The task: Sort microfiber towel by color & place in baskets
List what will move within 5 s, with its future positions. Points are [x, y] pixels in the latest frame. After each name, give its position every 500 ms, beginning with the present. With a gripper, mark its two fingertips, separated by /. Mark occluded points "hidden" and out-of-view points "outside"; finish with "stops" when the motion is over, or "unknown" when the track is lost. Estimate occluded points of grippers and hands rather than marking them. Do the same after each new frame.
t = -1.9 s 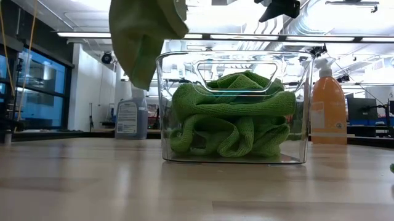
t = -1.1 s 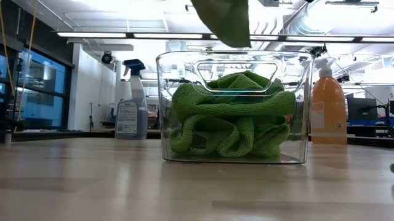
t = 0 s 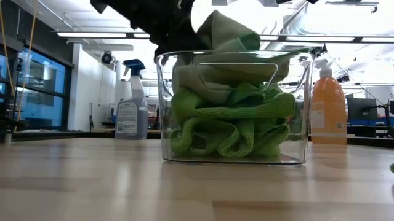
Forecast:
pale green towel: [229, 61] [217, 64] [215, 73] [213, 83] [211, 85] [224, 74] stops
clear plastic basket: [235, 107] [235, 107] [232, 106] [228, 106] [225, 106] [248, 102] stops
crumpled green knit towel: [232, 121] [231, 122] [228, 122] [225, 122] [223, 122] [241, 122] stops
robot's left gripper: [211, 57]/[211, 57] [197, 59]/[197, 59] [227, 78]/[227, 78] [199, 128]/[199, 128] [198, 132]/[198, 133] [206, 108]/[208, 106] [194, 84]/[196, 79] [193, 30]/[196, 20] outside outside outside
robot's right gripper: outside/[278, 2] outside/[277, 3] outside/[275, 5] outside/[273, 12] [271, 12]/[276, 27] [272, 12]/[276, 26] [272, 12]/[275, 26] [271, 11]/[274, 25] [261, 2]/[265, 18] outside/[249, 2] outside

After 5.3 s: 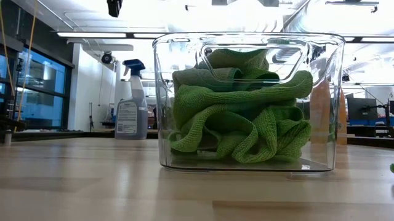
bright green towel: [392, 168] [392, 168] [392, 168] [392, 168] [392, 168] [392, 168] [391, 159] [387, 115] [326, 21] [243, 21] [233, 32]

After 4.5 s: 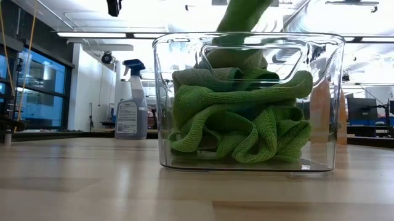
pale green towel: [224, 73] [226, 76] [230, 86] [231, 107] [228, 111] [230, 103] [230, 101] stops
bright green towel: [243, 21] [233, 32] [225, 49] [222, 75] [222, 79] [223, 68] [221, 63] [222, 64] [224, 67] [224, 68] [219, 65]
clear plastic basket: [248, 102] [248, 102] [248, 102] [242, 105] [237, 106] [241, 108] stops
crumpled green knit towel: [241, 122] [241, 122] [240, 126] [236, 133] [232, 135] [236, 131] stops
robot's right gripper: outside outside [240, 58]/[240, 58] [237, 107]/[237, 107] [235, 111]/[235, 111] [245, 90]/[239, 95] [248, 62]/[239, 72] [260, 51]/[248, 60] [262, 18]/[254, 29] [300, 65]/[293, 70] [268, 75]/[268, 75]

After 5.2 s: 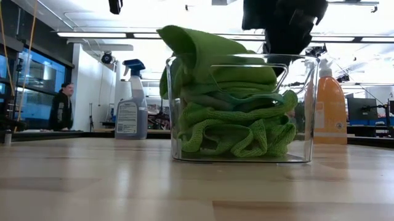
robot's right gripper: [266, 84]/[266, 84] [280, 80]/[280, 80] [263, 56]/[263, 56] [235, 87]/[235, 87] [237, 115]/[237, 115] [246, 76]/[246, 81] [269, 53]/[267, 61] [318, 67]/[315, 75] outside/[271, 2] outside outside

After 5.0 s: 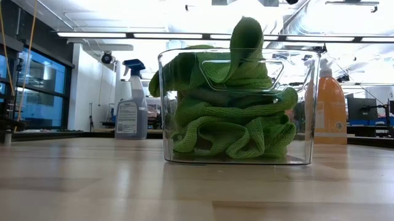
robot's left gripper: outside outside outside outside outside [97, 16]/[97, 16] stops
robot's right gripper: outside outside outside outside outside outside/[305, 17] [337, 16]/[336, 19] [329, 23]/[329, 23] [321, 46]/[321, 46] [321, 51]/[321, 51] [321, 51]/[321, 51]

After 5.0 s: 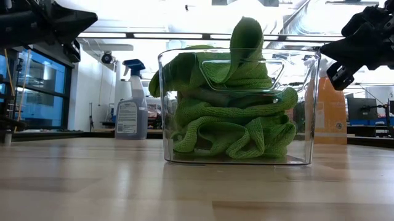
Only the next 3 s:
robot's left gripper: [98, 17]/[98, 17] [99, 46]/[99, 46] stops

